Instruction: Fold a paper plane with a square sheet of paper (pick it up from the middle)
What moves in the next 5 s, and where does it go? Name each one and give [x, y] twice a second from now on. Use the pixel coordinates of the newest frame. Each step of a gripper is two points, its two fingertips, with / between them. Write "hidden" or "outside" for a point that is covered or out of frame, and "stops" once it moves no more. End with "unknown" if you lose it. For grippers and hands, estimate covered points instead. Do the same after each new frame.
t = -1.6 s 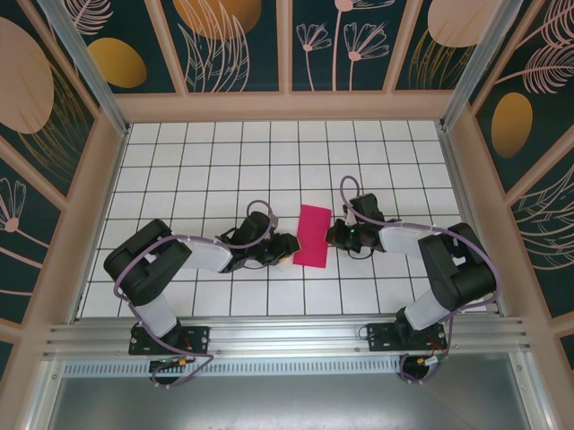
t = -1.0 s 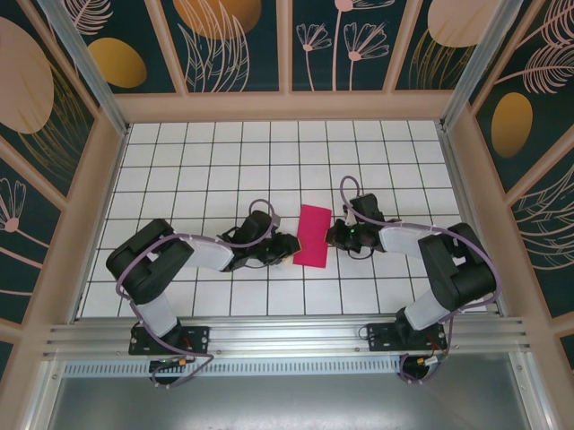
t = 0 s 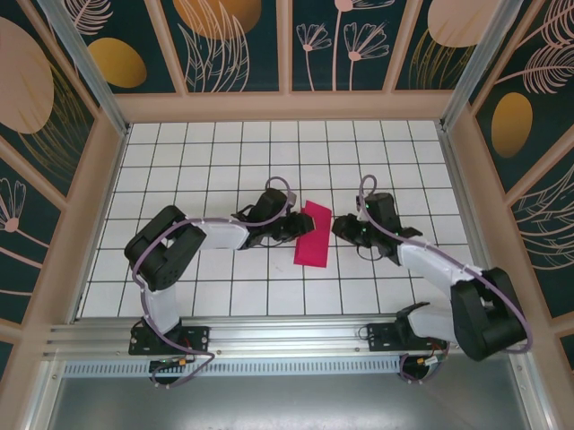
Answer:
robot's left gripper: [307, 230]/[314, 227] [312, 227]/[313, 227] [313, 227]/[315, 226] [312, 229]/[314, 227] [312, 229]/[315, 227] [294, 224]/[306, 216] [273, 223]/[283, 218] [289, 239]/[292, 238] [300, 259]/[300, 259] stops
robot's right gripper: [333, 227]/[338, 229] [312, 252]/[324, 252] [301, 256]/[318, 252] [308, 256]/[318, 253] [314, 253]/[315, 253] [307, 254]/[307, 254] [306, 255]/[307, 254] [311, 258]/[312, 258] [313, 258]/[313, 258] [320, 254]/[321, 254] [322, 249]/[322, 249]

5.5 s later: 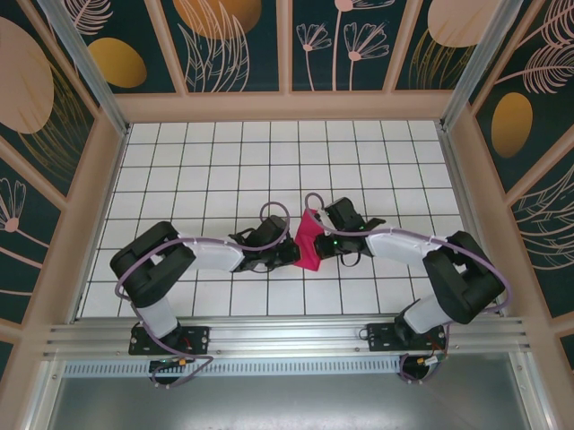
red folded paper: [312, 239] [307, 236] [297, 245] [300, 250] [300, 249] [300, 248] [300, 248] stops
robot's left gripper: [296, 256]/[298, 255] [267, 236]/[272, 235] [255, 239]/[259, 237] [276, 255]/[279, 254] [281, 261]/[282, 261] stops
robot's right gripper: [318, 248]/[318, 248] [295, 253]/[295, 253] [286, 251]/[287, 251] [295, 261]/[296, 261] [297, 259]/[298, 259] [308, 258]/[308, 258] [307, 257]/[308, 257] [308, 255]/[309, 255] stops

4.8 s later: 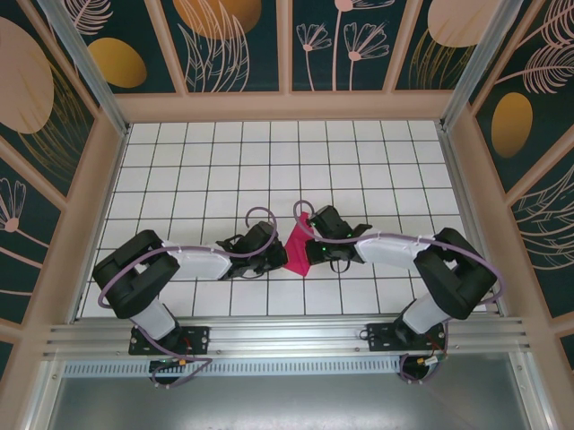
robot's left gripper: [284, 259]/[285, 259] [284, 259]/[285, 258] [283, 251]/[287, 250] [295, 237]/[296, 237] [296, 242]/[296, 242] stops
robot's right gripper: [310, 253]/[311, 253] [311, 254]/[311, 254] [310, 253]/[311, 253] [309, 253]/[310, 253] [308, 253]/[309, 253] [308, 253]/[309, 252] [307, 239]/[312, 238] [302, 259]/[302, 259] [296, 257]/[296, 257] [300, 264]/[300, 264] [301, 266]/[301, 266]

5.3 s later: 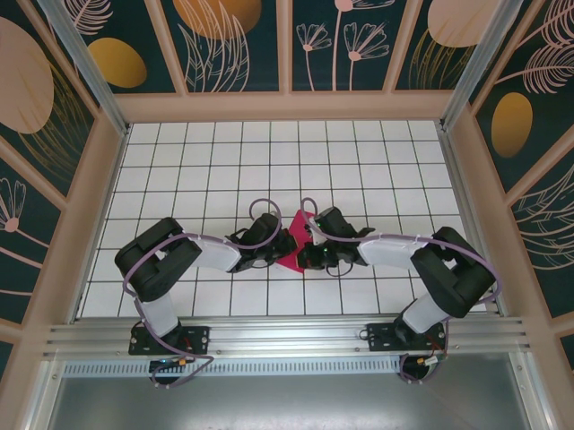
robot's left gripper: [294, 245]/[295, 245] [294, 245]/[295, 245] [295, 246]/[295, 246] [295, 246]/[296, 246] [296, 247]/[296, 247] [296, 246]/[296, 246] [296, 246]/[298, 245] [304, 244]/[304, 244] [300, 245]/[300, 245] [290, 238]/[290, 237] [280, 232]/[281, 232]
robot's right gripper: [298, 264]/[298, 264] [299, 267]/[300, 268] [301, 270]/[302, 270] [303, 274]/[304, 274] [312, 279]/[312, 279] [303, 265]/[303, 265] stops

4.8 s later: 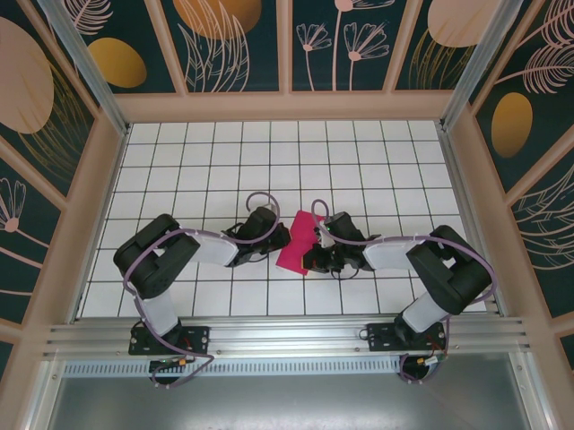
robot's right gripper: [303, 266]/[304, 266] [303, 266]/[304, 266] [303, 266]/[304, 266] [303, 266]/[304, 266] [303, 265]/[304, 265] [303, 265]/[304, 265] [303, 265]/[304, 265] [302, 264]/[303, 265] [297, 255]/[298, 255] [295, 255]/[295, 255] [301, 266]/[302, 266]

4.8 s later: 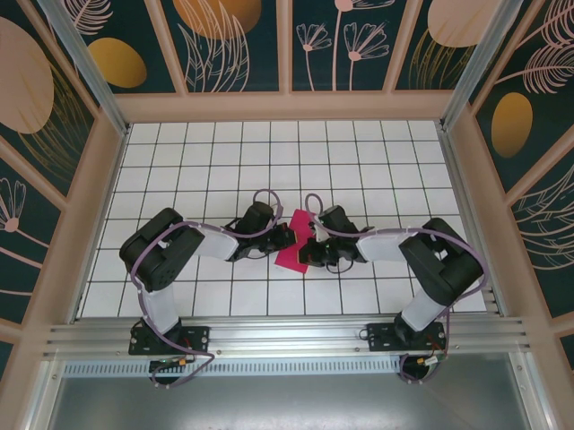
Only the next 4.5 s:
robot's right gripper: [299, 261]/[300, 261] [304, 270]/[304, 270] [308, 275]/[308, 275] [316, 256]/[322, 258] [310, 243]/[321, 248] [308, 245]/[318, 250] [306, 244]/[315, 249] [303, 240]/[312, 246] [302, 241]/[309, 244] [304, 245]/[305, 246]

